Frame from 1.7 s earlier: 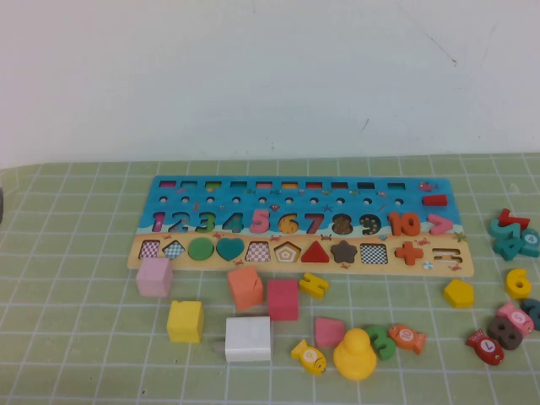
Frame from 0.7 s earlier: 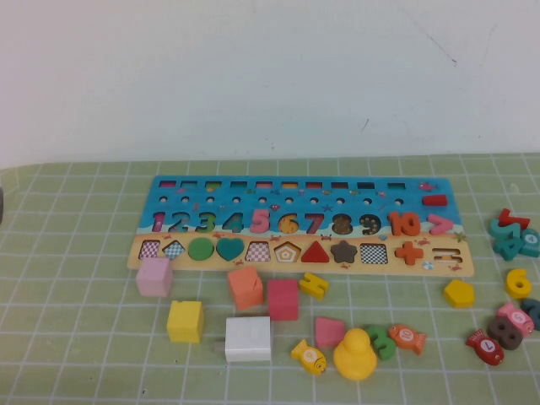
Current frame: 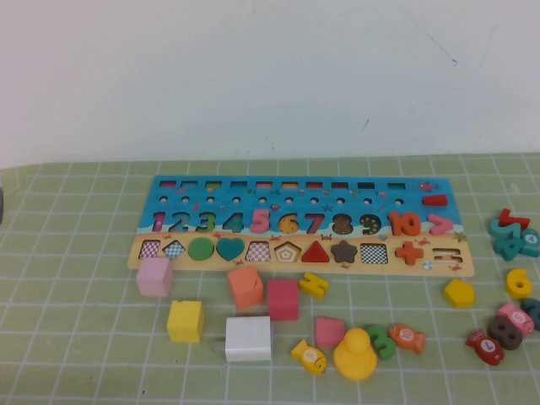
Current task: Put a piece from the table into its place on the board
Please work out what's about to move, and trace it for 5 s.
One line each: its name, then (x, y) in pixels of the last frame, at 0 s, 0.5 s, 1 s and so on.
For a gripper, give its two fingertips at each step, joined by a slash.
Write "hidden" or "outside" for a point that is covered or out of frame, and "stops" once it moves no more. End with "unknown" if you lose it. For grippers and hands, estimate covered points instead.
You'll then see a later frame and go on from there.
robot's right gripper: outside outside outside outside (501, 264)/(538, 260) (505, 285)/(527, 283) (511, 252)/(525, 250) (500, 280)/(538, 281) (508, 282)/(530, 283) (517, 283)/(529, 283) (504, 267)/(538, 268)

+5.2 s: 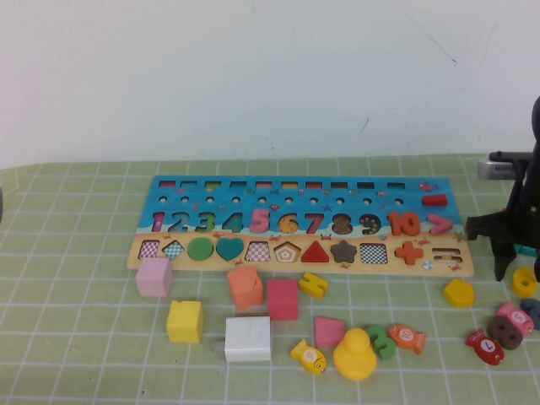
yellow number 6 piece: (524, 282) (524, 282) (524, 282) (522, 278) (408, 247) (294, 217) (276, 214) (281, 218) (287, 221) stops
robot's right gripper: (502, 273)/(538, 274) (508, 278)/(538, 278) (510, 278)/(538, 278) (509, 277)/(534, 276) (384, 199)/(404, 202) (264, 203)/(282, 205) (282, 213)/(301, 213) (279, 217)/(297, 217) (279, 218)/(297, 218) (276, 218)/(300, 219) (282, 197)/(287, 197)

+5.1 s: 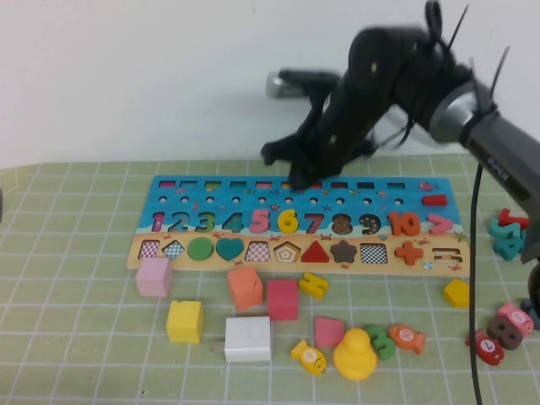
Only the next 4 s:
robot's right gripper: (294, 184)/(296, 184) (317, 1)/(318, 0) outside outside outside outside outside outside outside

